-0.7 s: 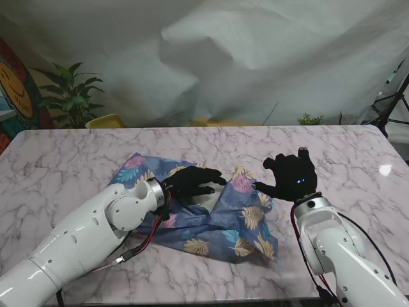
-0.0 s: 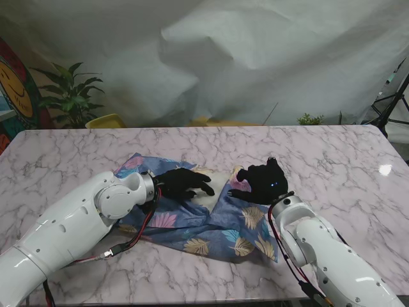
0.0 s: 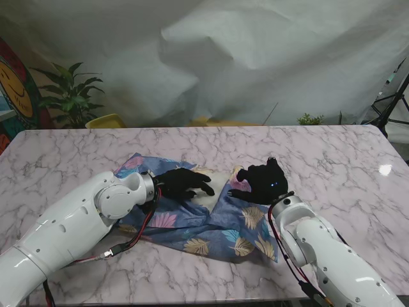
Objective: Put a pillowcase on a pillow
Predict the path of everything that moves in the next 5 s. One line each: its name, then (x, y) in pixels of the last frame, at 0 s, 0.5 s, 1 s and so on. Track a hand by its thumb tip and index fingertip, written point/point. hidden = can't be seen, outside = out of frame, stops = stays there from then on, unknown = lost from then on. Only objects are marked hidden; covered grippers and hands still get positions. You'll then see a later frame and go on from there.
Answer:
blue leaf-patterned pillowcase: (197, 208) (197, 209) (197, 210) (195, 209) (192, 200) (193, 200) (193, 203) (194, 204) stops
left hand: (195, 194)/(213, 194) (198, 199)/(215, 198) (200, 204)/(216, 201) (202, 205)/(217, 200) (203, 196)/(212, 184) (208, 202)/(214, 185) (212, 212)/(218, 191) (211, 206)/(220, 193) (204, 200)/(217, 191) (201, 205)/(217, 205) (194, 194)/(203, 189)
right hand: (228, 193)/(238, 178) (231, 190)/(238, 178) (234, 187)/(237, 177) (224, 181)/(225, 174) (208, 163)/(209, 157) (204, 165)/(204, 160) (204, 179)/(205, 173) (214, 189)/(218, 182) (228, 188)/(230, 177) (229, 199)/(224, 192) (222, 194)/(217, 188)

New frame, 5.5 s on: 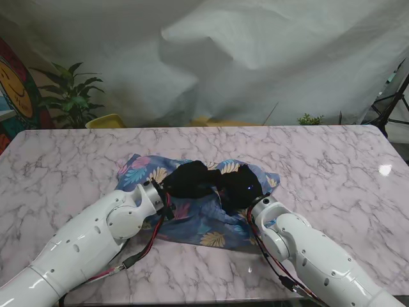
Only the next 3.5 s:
blue leaf-patterned pillowcase: (197, 203) (199, 202) (199, 201) (200, 199) (200, 197) stops
white pillow: (197, 202) hidden hidden hidden (200, 197) stops
left hand: (213, 191)/(220, 177) (214, 219)/(225, 202) (203, 224)/(219, 202) (191, 213)/(201, 189) (180, 202)/(184, 175) (175, 193)/(172, 165) (160, 196)/(151, 167) (151, 198)/(141, 170)
right hand: (220, 196)/(216, 184) (227, 195)/(224, 182) (234, 194)/(234, 180) (233, 204)/(233, 189) (232, 214)/(231, 198) (241, 196)/(247, 175) (245, 181)/(257, 154) (248, 180)/(262, 152)

